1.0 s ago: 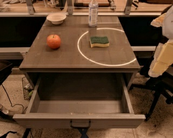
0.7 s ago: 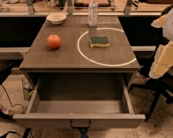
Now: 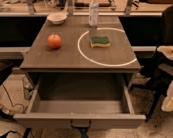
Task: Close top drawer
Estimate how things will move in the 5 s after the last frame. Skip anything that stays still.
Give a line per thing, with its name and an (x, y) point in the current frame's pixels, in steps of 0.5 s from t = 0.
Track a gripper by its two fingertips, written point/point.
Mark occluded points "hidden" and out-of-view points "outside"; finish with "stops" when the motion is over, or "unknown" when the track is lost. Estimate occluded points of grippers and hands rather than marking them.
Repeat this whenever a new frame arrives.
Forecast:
gray drawer with black handle: (81, 101) (81, 101) (81, 101) (81, 101) (81, 101) (81, 99) (81, 98) (81, 96) (81, 95) (81, 88) (81, 84)
white gripper with yellow fingers: (158, 49)/(163, 109) (149, 75)/(156, 125) (139, 105)/(145, 132) (137, 125)/(141, 137) (134, 132)/(136, 137) (129, 128)/(130, 135) (124, 123)/(125, 132) (120, 118)/(120, 129) (116, 113)/(116, 123) (113, 109)/(113, 119) (106, 99)/(106, 108)

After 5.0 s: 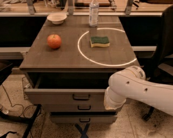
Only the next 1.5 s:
white gripper with yellow fingers: (106, 99)/(106, 108) (105, 97)/(105, 106) (102, 93)/(102, 102) (101, 92)/(100, 100)

